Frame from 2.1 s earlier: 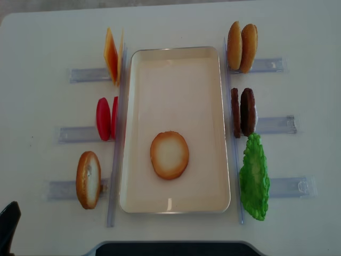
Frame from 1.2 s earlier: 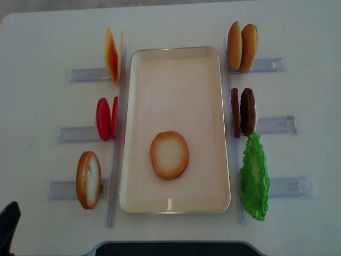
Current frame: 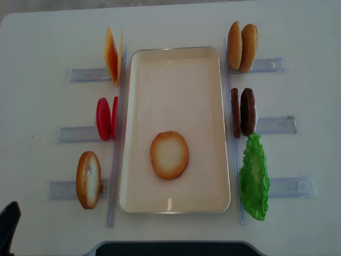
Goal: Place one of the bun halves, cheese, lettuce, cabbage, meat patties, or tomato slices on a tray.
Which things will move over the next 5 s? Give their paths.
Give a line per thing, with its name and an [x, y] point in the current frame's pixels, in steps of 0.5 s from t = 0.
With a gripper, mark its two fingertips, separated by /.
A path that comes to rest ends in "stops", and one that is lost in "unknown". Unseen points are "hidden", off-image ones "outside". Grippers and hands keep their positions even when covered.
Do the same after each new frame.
right gripper: outside outside outside outside outside outside [320, 180]/[334, 190] [296, 170]/[309, 176] [266, 172]/[278, 176] [253, 162]/[265, 166] [249, 164]/[259, 167]

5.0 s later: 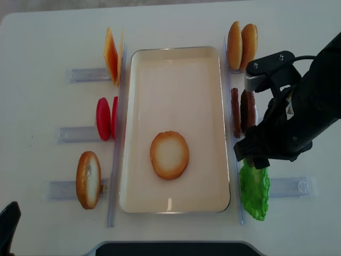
green lettuce leaf: [254, 172] [254, 172] [254, 173] [243, 164] [214, 159] [182, 148] [154, 144] [147, 150] [149, 143] [151, 145] [155, 144]
right gripper: [249, 164]/[259, 167] [247, 161]/[258, 164] [247, 162]/[251, 164] [240, 148]/[244, 149] [220, 145]/[223, 147] [186, 133]/[189, 137] [160, 128]/[162, 132] [149, 135]/[151, 138] [150, 129]/[152, 133] [153, 132]/[154, 136] [157, 130]/[159, 134]

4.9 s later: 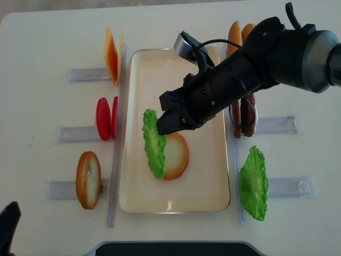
green lettuce leaf: [155, 144] [156, 142] [151, 144] [152, 139] [151, 144] [150, 149] [151, 152] [157, 150] [157, 153] stops
right gripper: [157, 131]/[159, 134] [158, 130]/[159, 133] [154, 131]/[156, 134] [154, 125]/[156, 128] [154, 129]/[156, 133] [153, 134]/[155, 138] [154, 138]/[156, 142] [160, 135]/[162, 139] [161, 138]/[163, 142] [161, 138]/[163, 142] [164, 137]/[166, 140]

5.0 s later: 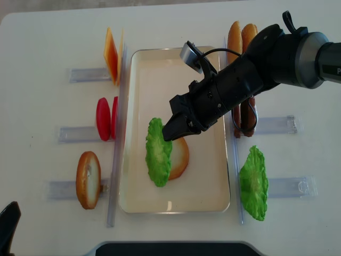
green lettuce leaf: [159, 152] [163, 147] [164, 147] [165, 147] [166, 149] [167, 153] [168, 156] stops
right gripper: [163, 137]/[165, 141] [169, 131]/[171, 134] [171, 130]/[173, 134] [172, 131]/[175, 135] [173, 135]/[175, 139] [173, 141]/[176, 146] [175, 144]/[179, 151] [181, 126]/[185, 136] [216, 91]/[220, 102] [284, 60]/[287, 70] outside

